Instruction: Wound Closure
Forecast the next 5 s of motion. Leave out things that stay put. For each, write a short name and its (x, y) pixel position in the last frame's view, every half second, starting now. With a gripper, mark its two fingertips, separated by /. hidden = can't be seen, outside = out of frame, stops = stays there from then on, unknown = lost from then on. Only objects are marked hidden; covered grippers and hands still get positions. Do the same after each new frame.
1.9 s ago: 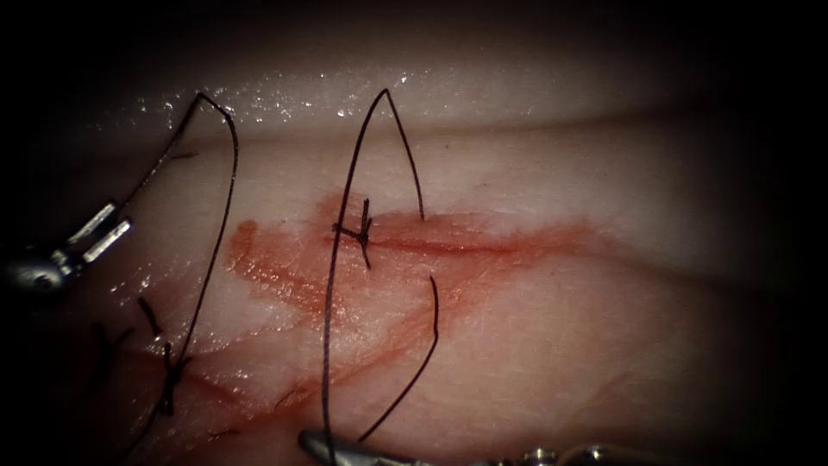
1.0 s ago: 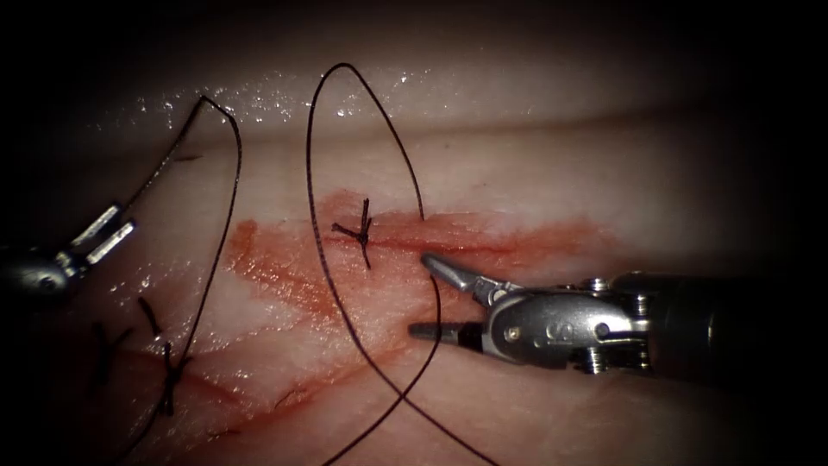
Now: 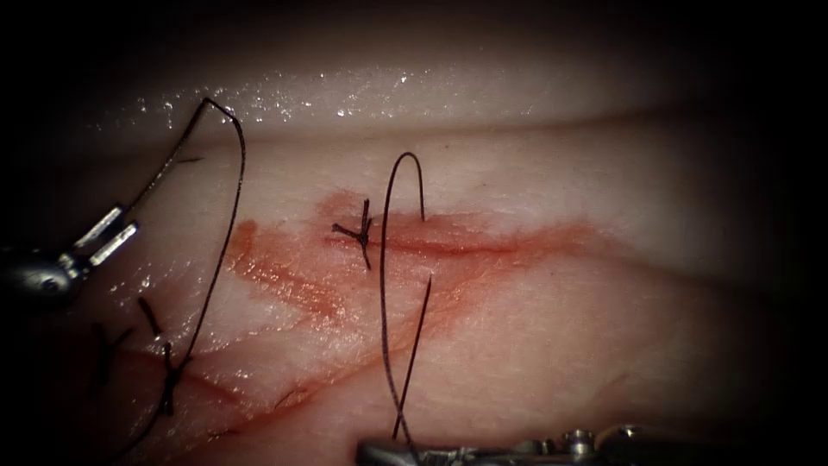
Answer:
black suture thread: (343, 285) (310, 278) (330, 265) (330, 265) (356, 285) (349, 269) (343, 252) (347, 252) (347, 252) (353, 262) (359, 272)
right gripper: (360, 448)/(358, 458) (291, 453)/(298, 464) (424, 286)/(413, 366) (422, 276)/(419, 287) (396, 392)/(395, 405) (406, 355)/(402, 401) (415, 317)/(409, 397) (427, 254)/(419, 322) (417, 347)/(414, 359) (465, 319)/(461, 357) (514, 291)/(509, 355)

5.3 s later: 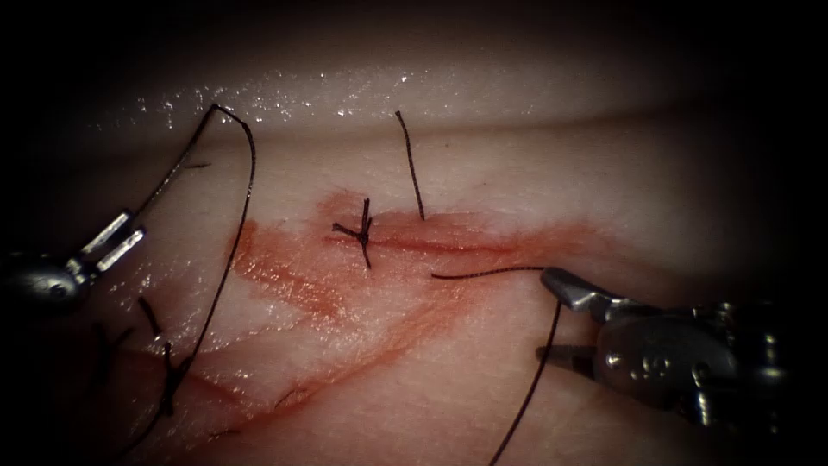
black suture thread: (362, 278) (389, 284) (395, 285) (395, 285) (389, 282) (375, 276) (349, 263) stops
curved suture needle: (172, 162) (173, 163) (177, 165) (178, 166) (177, 165) (176, 164) (171, 132) (189, 122) stops
left gripper: (128, 214)/(142, 230) (130, 214)/(144, 231) (135, 217)/(149, 234) (135, 216)/(149, 234) (134, 216)/(148, 234) (133, 215)/(147, 233) (127, 184)/(142, 199) (123, 118)/(177, 193) (174, 183)/(233, 284) (421, 343)/(438, 412) (469, 378)/(481, 438)
right gripper: (543, 274)/(537, 353) (648, 206)/(632, 283) (561, 115)/(534, 162) (454, 112)/(431, 148) (413, 108)/(396, 136) (402, 88)/(399, 100) (419, 66)/(414, 78) (459, 32)/(423, 79) (547, 72)/(520, 128) (579, 125)/(553, 191) (592, 123)/(564, 187)

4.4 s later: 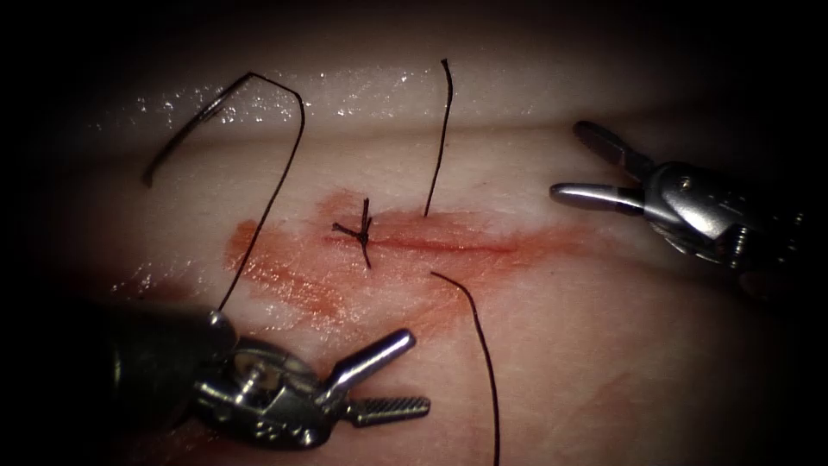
left gripper: (411, 337)/(430, 406) (459, 371)/(472, 433) (507, 405)/(515, 460) (511, 403)/(514, 417) (457, 293)/(461, 308) (452, 290)/(455, 307) (440, 277)/(455, 344) (435, 284)/(456, 378) (449, 325)/(462, 390) (458, 355)/(466, 391) (431, 359)/(435, 375)
right gripper: (577, 126)/(551, 192) (589, 124)/(561, 188) (602, 122)/(572, 184) (581, 140)/(554, 208) (499, 210)/(485, 298) (429, 181)/(417, 270) (415, 189)/(410, 234) (425, 186)/(423, 199) (440, 161)/(438, 172) (441, 154)/(440, 165) (441, 160)/(440, 172)

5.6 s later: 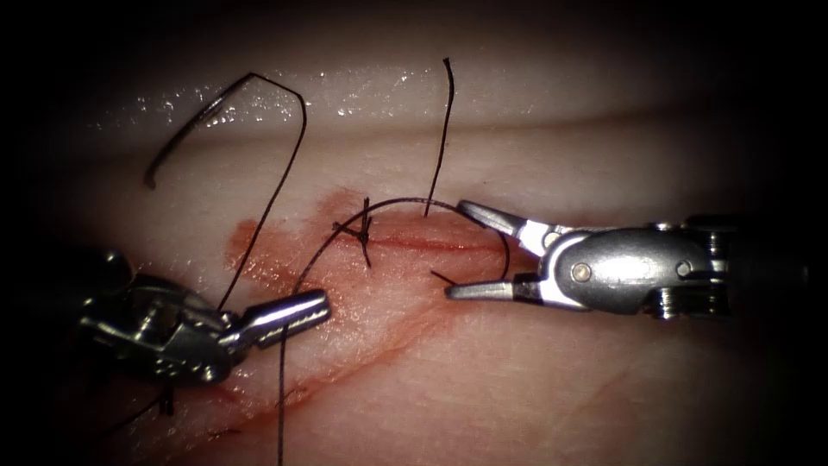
black suture thread: (330, 256) (323, 256) (323, 252) (334, 242) (351, 239) (360, 243) (352, 246) (345, 249) (342, 249) (348, 249) (357, 241)
left gripper: (325, 296)/(330, 313) (267, 331)/(270, 348) (273, 307)/(277, 324) (320, 251)/(323, 267) (388, 237)/(391, 253) (419, 260)/(422, 276) (409, 228)/(412, 245) (426, 163)/(426, 181) (424, 152)/(423, 168) (404, 192)/(402, 205) (417, 211)/(415, 224)
right gripper: (459, 206)/(446, 293) (581, 123)/(559, 221) (458, 150)/(457, 160) (417, 164)/(416, 177) (393, 149)/(390, 170) (367, 128)/(358, 173) (372, 153)/(363, 222) (359, 222)/(365, 256) (365, 247)/(371, 281) (388, 207)/(394, 278) (419, 154)/(415, 229)

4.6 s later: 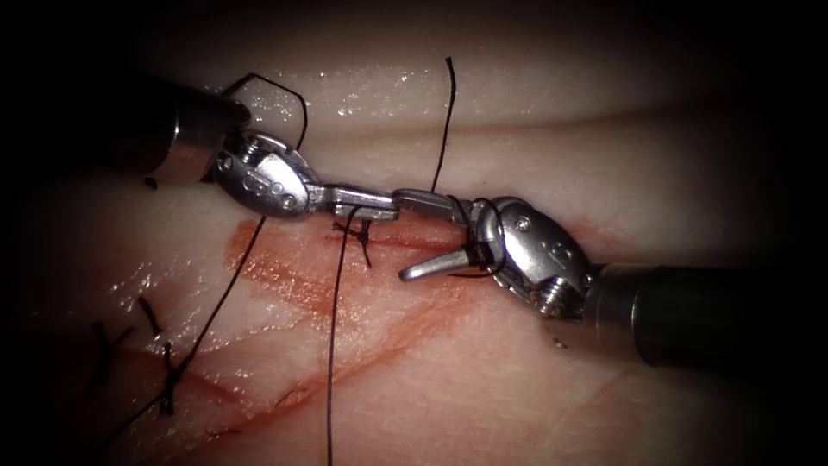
black suture thread: (349, 249) (358, 239) (358, 236) (352, 234) (347, 233) (348, 233) (349, 233) (342, 237) (324, 248) (295, 242) (285, 226)
left gripper: (400, 202)/(397, 215) (422, 214)/(419, 227) (442, 203)/(441, 216) (442, 196)/(441, 210) (441, 191)/(439, 205) (431, 195)/(431, 208) (422, 198)/(422, 212) (406, 181)/(406, 194) (381, 130)/(381, 144) (323, 47)/(323, 60) (278, 0)/(278, 5)
right gripper: (393, 195)/(400, 276) (426, 144)/(419, 217) (439, 120)/(422, 180) (431, 107)/(410, 158) (424, 97)/(399, 140) (414, 102)/(398, 133) (404, 108)/(396, 126) (396, 136)/(392, 146) (388, 198)/(385, 207) (394, 235)/(390, 244) (416, 227)/(413, 236)

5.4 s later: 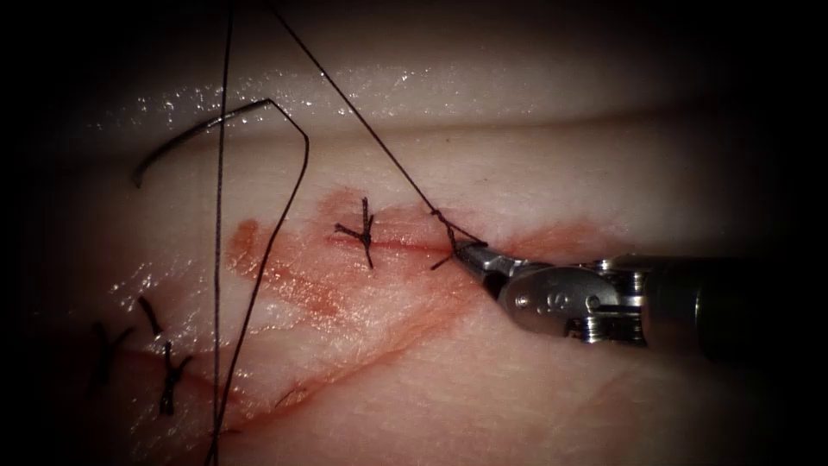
black suture thread: (285, 223) (295, 227) (306, 233) (315, 244) (330, 246) (340, 249) (347, 254) (354, 258) (299, 264) (290, 281) (304, 291)
curved suture needle: (193, 132) (178, 140) (165, 148) (160, 154) (162, 168) stops
left gripper: outside outside outside outside outside outside outside (353, 25)/(354, 43) (284, 130)/(283, 149) (307, 277)/(303, 297) (338, 343)/(330, 364)
right gripper: (457, 243)/(454, 252) (436, 262)/(433, 272) (411, 281)/(408, 291) (373, 300)/(369, 312) (408, 304)/(404, 316) (421, 305)/(410, 333) (424, 305)/(404, 355) (426, 305)/(397, 377) (435, 290)/(427, 316) (361, 218)/(357, 230) (259, 184)/(255, 195)

